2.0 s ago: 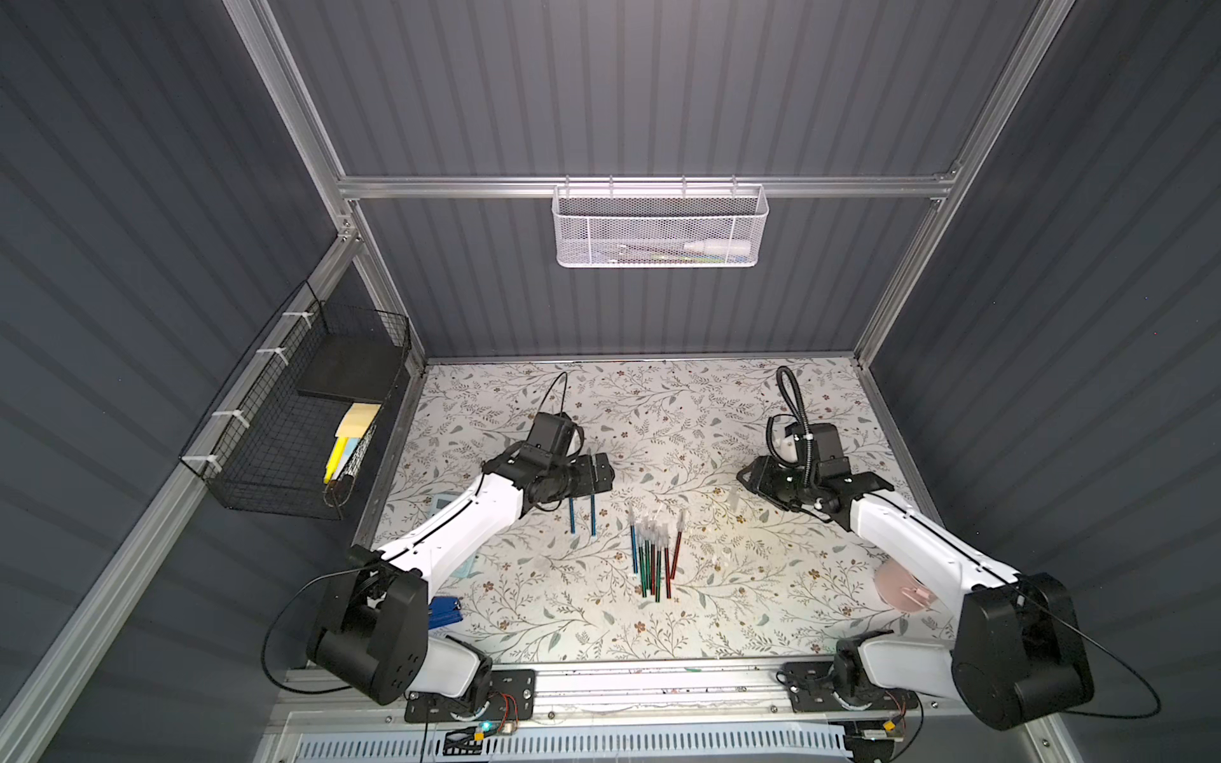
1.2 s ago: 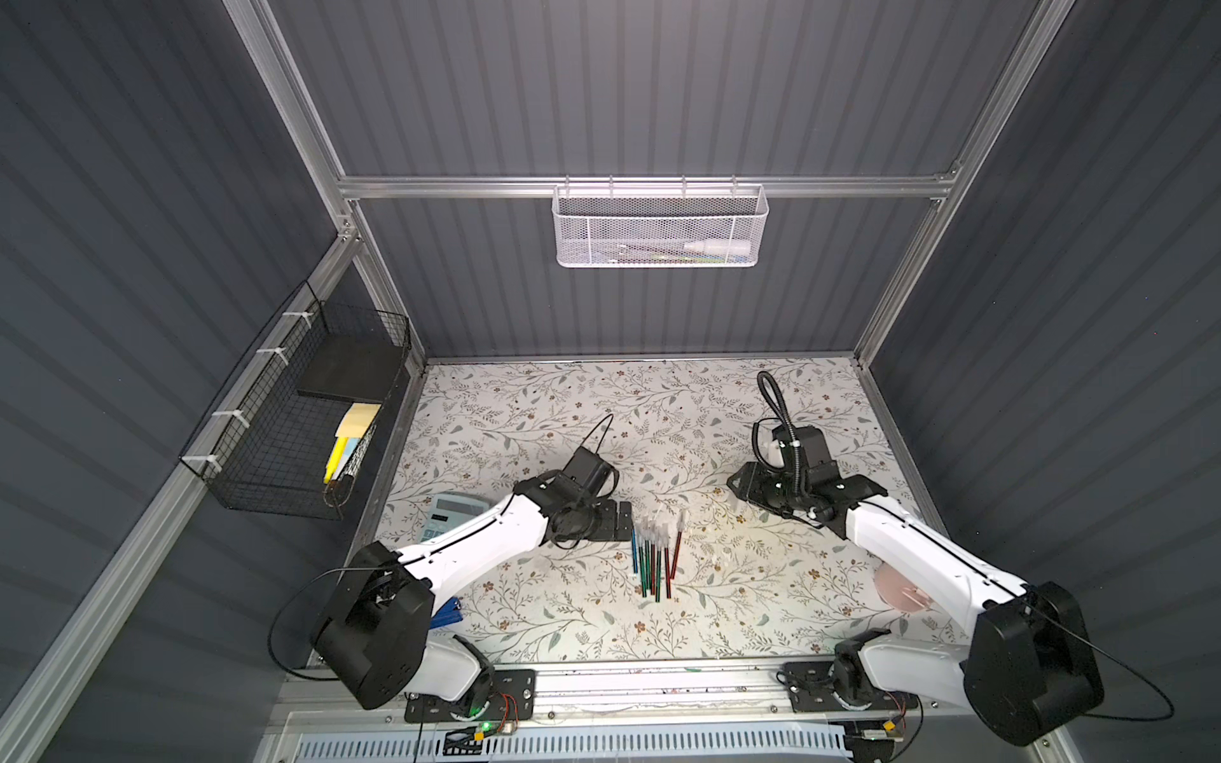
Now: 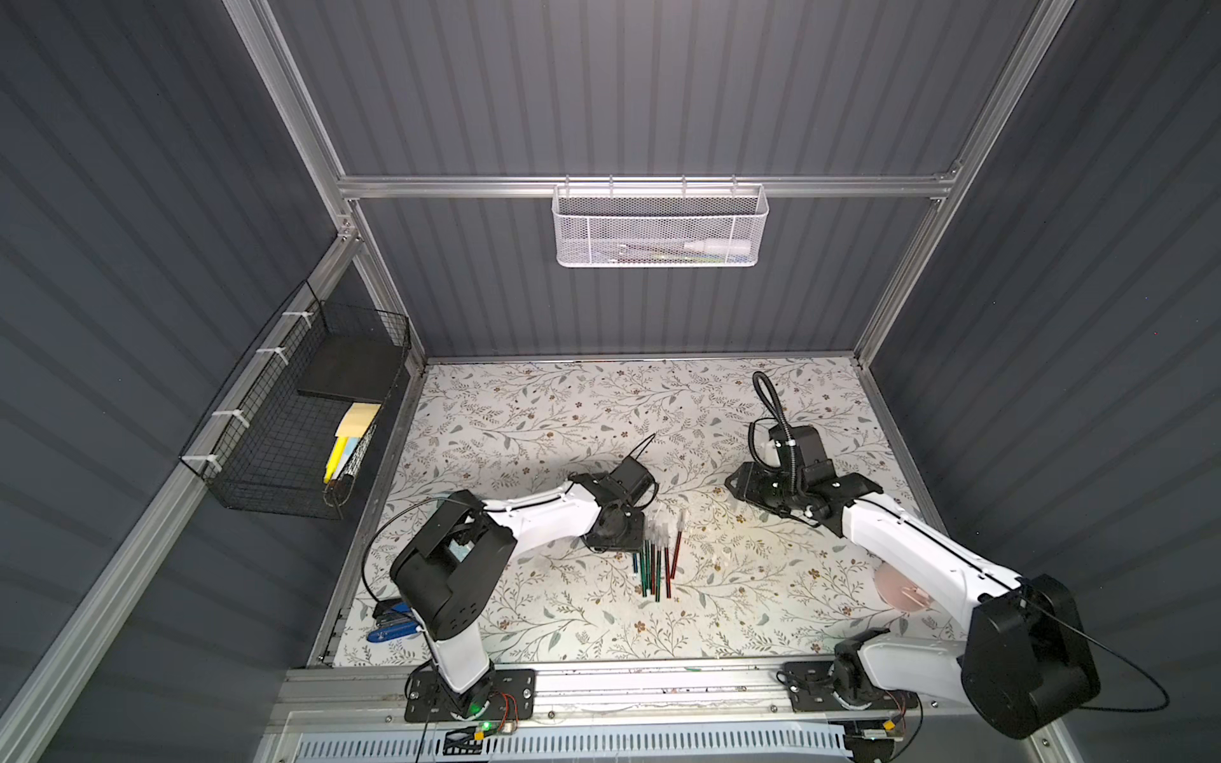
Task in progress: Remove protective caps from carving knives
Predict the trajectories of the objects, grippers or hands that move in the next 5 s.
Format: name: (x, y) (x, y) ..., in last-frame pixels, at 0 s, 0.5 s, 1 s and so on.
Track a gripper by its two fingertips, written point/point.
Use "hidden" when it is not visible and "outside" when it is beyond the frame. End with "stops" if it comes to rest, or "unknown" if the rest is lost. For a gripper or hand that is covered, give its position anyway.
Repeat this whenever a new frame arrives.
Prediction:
blue carving knife: (633, 544) (632, 544) (625, 542) (633, 520) (644, 507) (648, 504) (649, 504) (649, 502) (651, 500) (651, 509) (624, 509)
left gripper: (628, 538)/(639, 538) (630, 538)/(635, 538) (623, 536)/(629, 536) (631, 515)/(637, 515) (643, 505)/(648, 505) (646, 502)/(652, 502) (647, 502)/(653, 502) (647, 500)/(653, 500) (649, 498)/(654, 498) (649, 505)/(654, 505) (622, 504)/(628, 504)
right gripper: (725, 479)/(729, 488) (725, 479)/(729, 488) (725, 479)/(729, 488) (714, 473)/(718, 482) (681, 454)/(683, 464) (659, 456)/(661, 465) (653, 464)/(655, 470) (653, 464)/(654, 470) (658, 460)/(660, 465) (675, 437)/(677, 443) (706, 444)/(708, 450)

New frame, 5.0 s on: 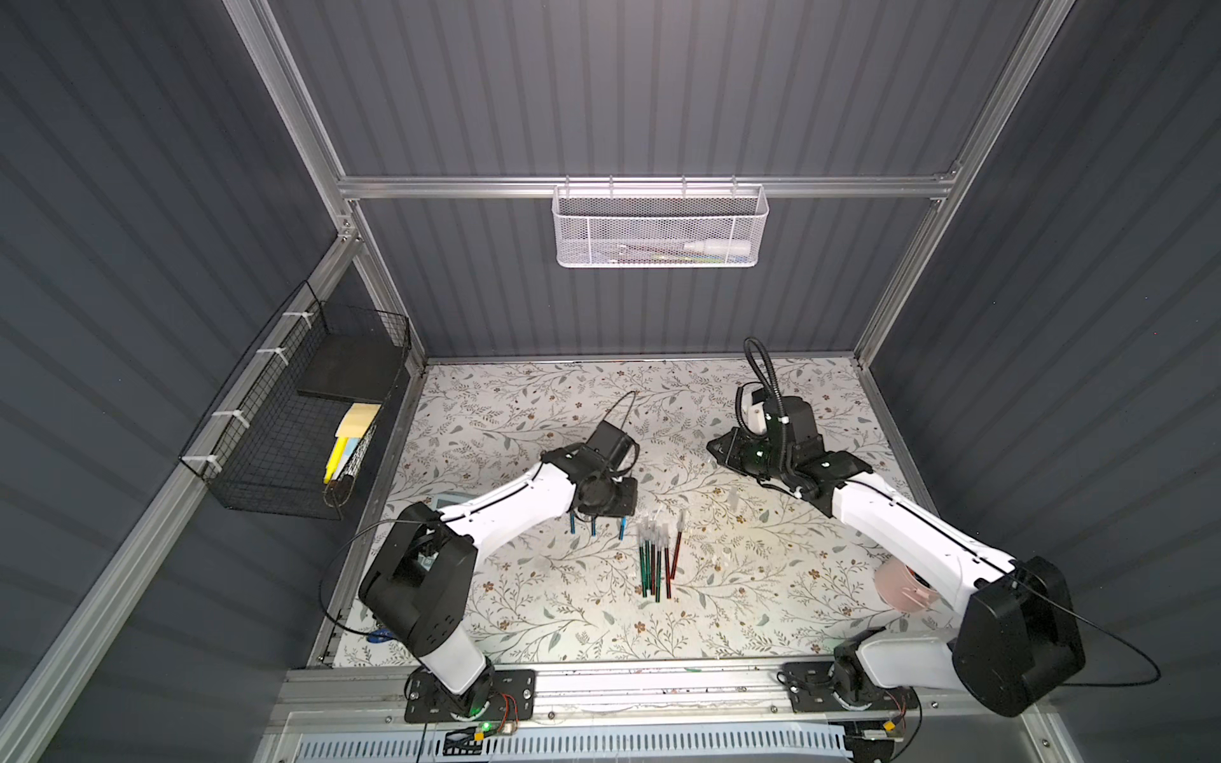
left gripper: (622, 504)/(628, 504) (612, 500)/(618, 500) (605, 500)/(610, 500) (605, 500)/(610, 500) (603, 500)/(614, 500) (607, 478)/(621, 478) (607, 471)/(622, 471) (609, 485)/(625, 485) (627, 520)/(641, 520) (638, 544)/(651, 544) (642, 544)/(656, 544)
right gripper: (706, 444)/(708, 450) (735, 471)/(736, 477) (740, 475)/(742, 481) (742, 477)/(744, 483) (746, 485)/(748, 490) (747, 503)/(749, 508) (744, 505)/(747, 512) (739, 492)/(743, 500) stops

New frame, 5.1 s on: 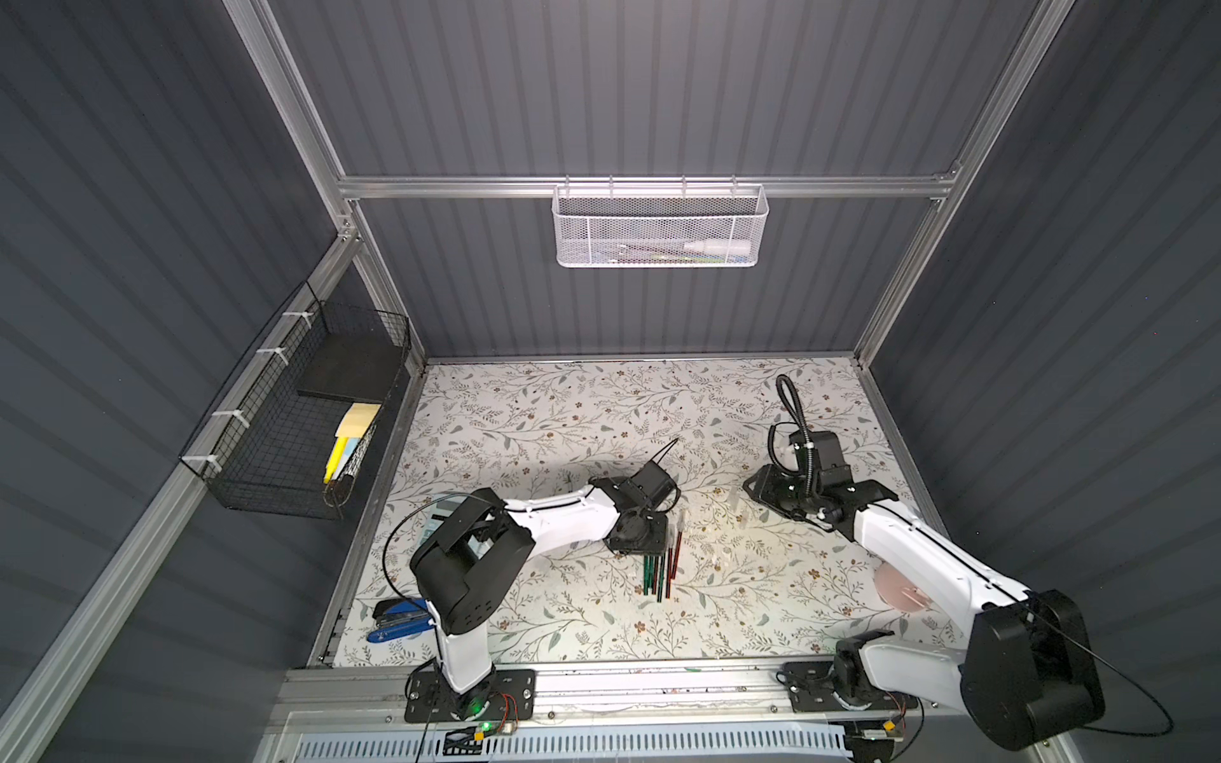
red carving knife: (677, 547) (695, 552) (714, 561) (724, 565) stops
right gripper: (742, 483)/(746, 490) (743, 483)/(746, 491) (744, 484)/(748, 492) (744, 498)/(748, 505) (746, 513)/(749, 521) (744, 513)/(748, 521) stops

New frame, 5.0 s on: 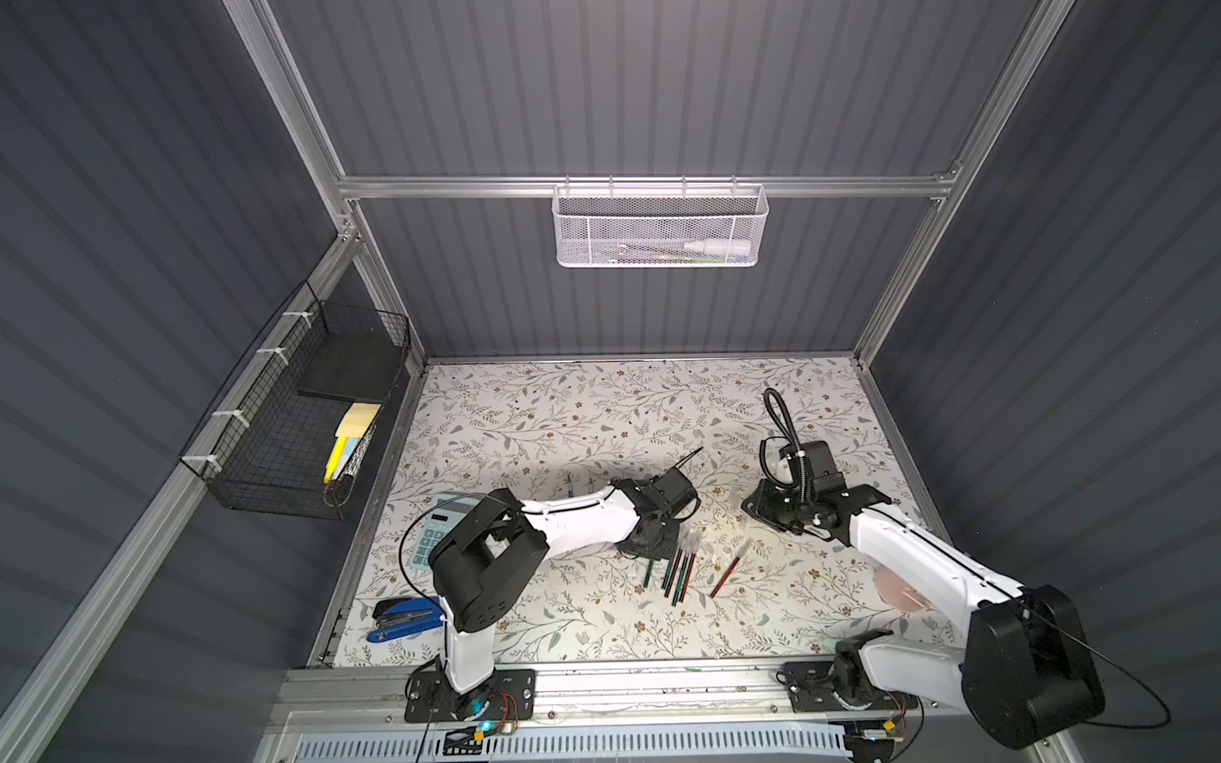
green carving knife: (653, 555) (674, 535) (687, 522) (688, 520) (688, 516) (686, 510) (684, 505) stops
left gripper: (653, 549)/(658, 549) (674, 529)/(680, 530) (687, 516)/(693, 518) (688, 514)/(694, 516) (688, 510)/(693, 512) (686, 503)/(691, 505) (684, 497)/(689, 499) stops
right gripper: (740, 504)/(744, 511) (719, 483)/(721, 492) (704, 472)/(706, 482) (700, 476)/(702, 485) (698, 477)/(700, 486) (699, 478)/(701, 488) (699, 478)/(701, 487) (695, 475)/(697, 483) (692, 469)/(693, 476) (691, 464)/(693, 470) (694, 459)/(696, 465)

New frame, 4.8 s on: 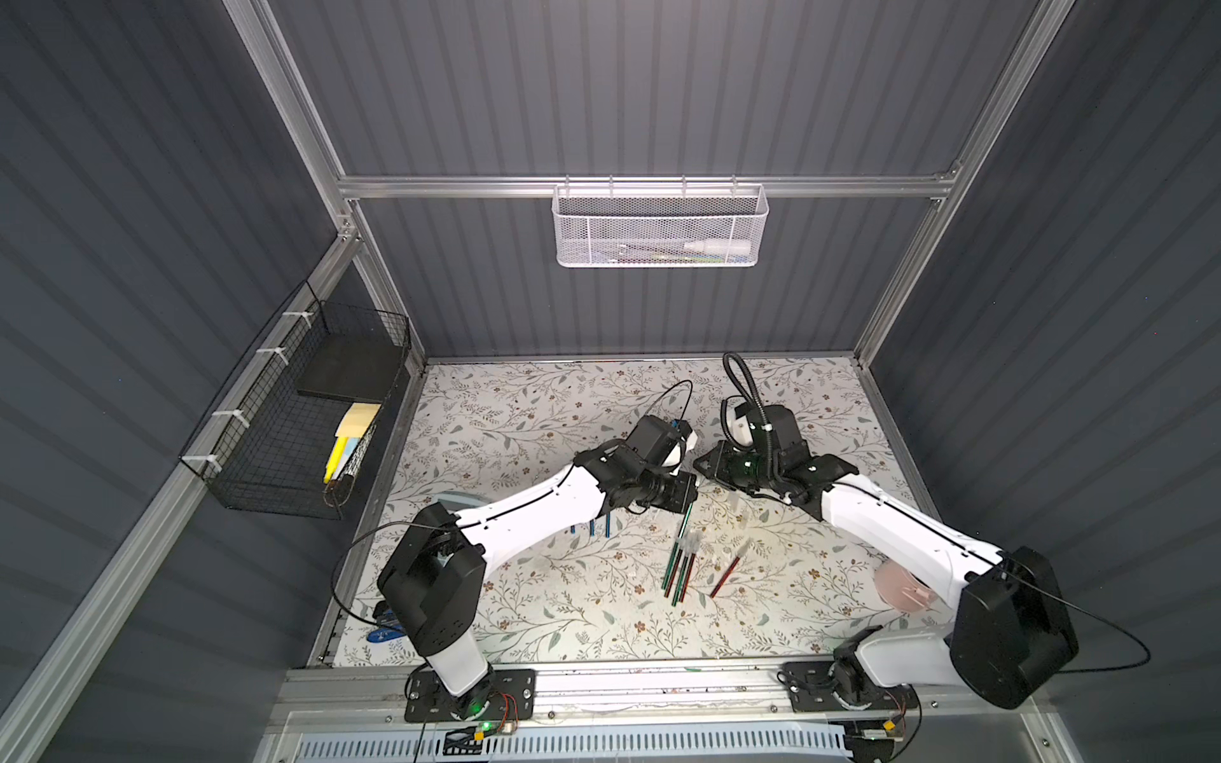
green carving knife: (687, 502) (691, 498) (693, 492) (683, 507) (667, 512) (648, 511) (634, 510) stops
left gripper: (687, 492)/(693, 494) (691, 488)/(696, 490) (693, 483)/(698, 485) (683, 496)/(689, 498) (667, 501)/(672, 502) (647, 501)/(652, 502) (632, 502)/(638, 502) (627, 501)/(633, 501) (626, 500)/(632, 500) (622, 500)/(633, 500) (622, 483)/(635, 483)
right gripper: (693, 462)/(694, 467) (696, 456)/(698, 462) (698, 446)/(700, 452) (708, 419)/(710, 425) (725, 420)/(727, 425) (747, 453)/(749, 459) (759, 480)/(761, 485) (758, 481)/(760, 487) stops

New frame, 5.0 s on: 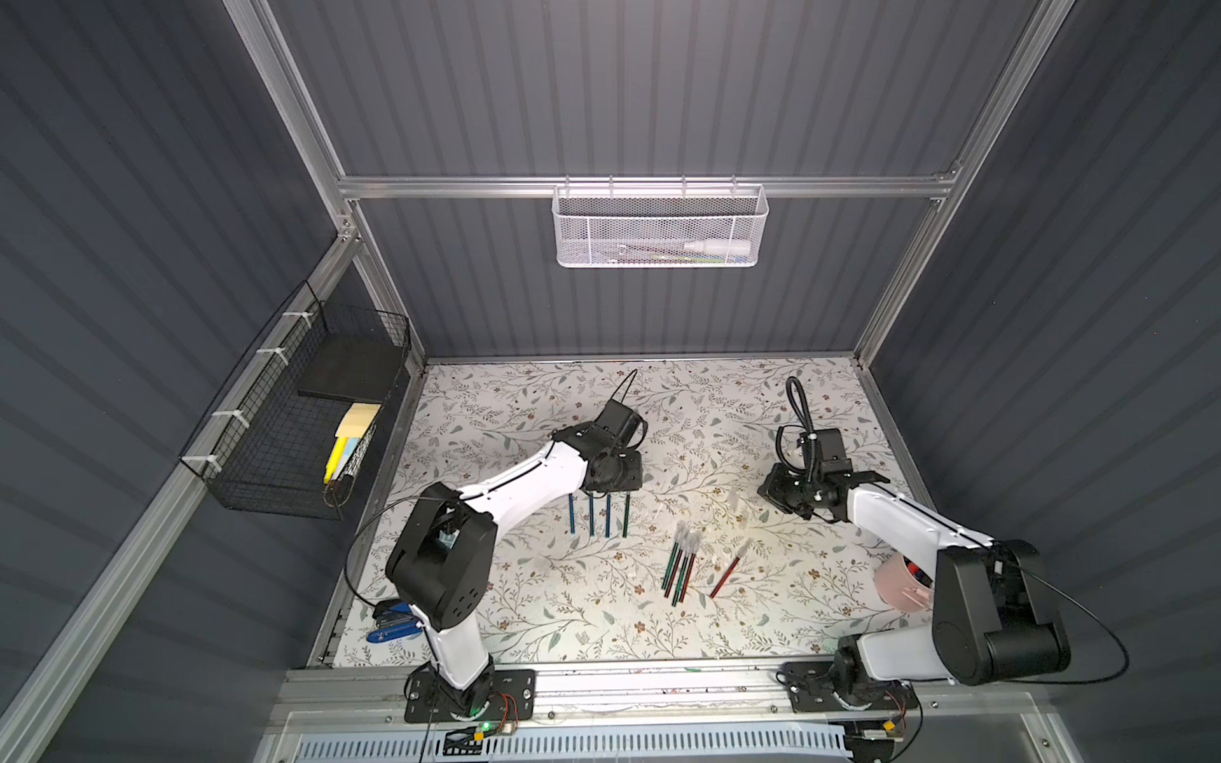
left gripper: (622, 483)/(635, 483) (625, 469)/(640, 469) (627, 460)/(642, 460) (624, 462)/(639, 462) (627, 469)/(643, 469) (662, 512)/(677, 515) (668, 535)/(682, 539) (668, 542)/(681, 546) (672, 546)/(684, 550) (665, 550)/(677, 554) (661, 551)/(670, 555)

